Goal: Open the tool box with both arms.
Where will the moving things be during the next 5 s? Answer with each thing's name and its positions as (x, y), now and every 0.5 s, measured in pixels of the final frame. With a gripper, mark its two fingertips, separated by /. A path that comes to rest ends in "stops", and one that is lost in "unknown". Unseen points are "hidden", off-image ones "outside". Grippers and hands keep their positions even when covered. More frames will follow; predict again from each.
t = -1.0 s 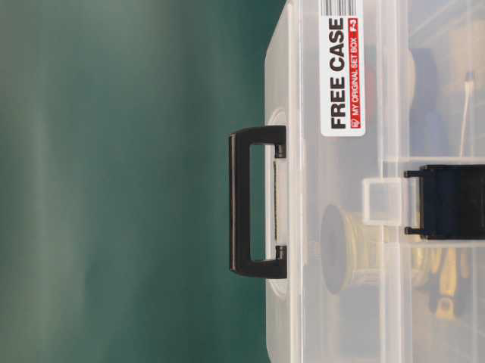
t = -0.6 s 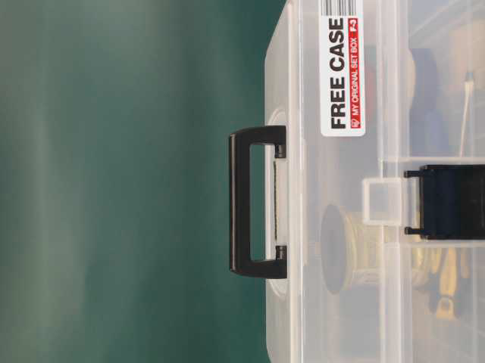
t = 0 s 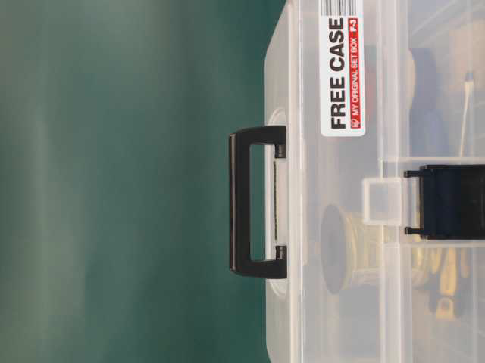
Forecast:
clear plastic toolbox lid: (324, 198) (324, 198) (324, 198) (292, 199) (260, 200) (233, 201) (232, 203) (239, 204) (242, 206) (248, 206) (267, 204)
right gripper: outside outside (299, 9)/(299, 3) (266, 14)/(268, 8) (233, 20)/(237, 14) (204, 26)/(210, 20) (198, 37)/(205, 32) (206, 50)/(212, 47) (210, 62)/(216, 59) (205, 58)/(211, 55) (175, 32)/(182, 28)

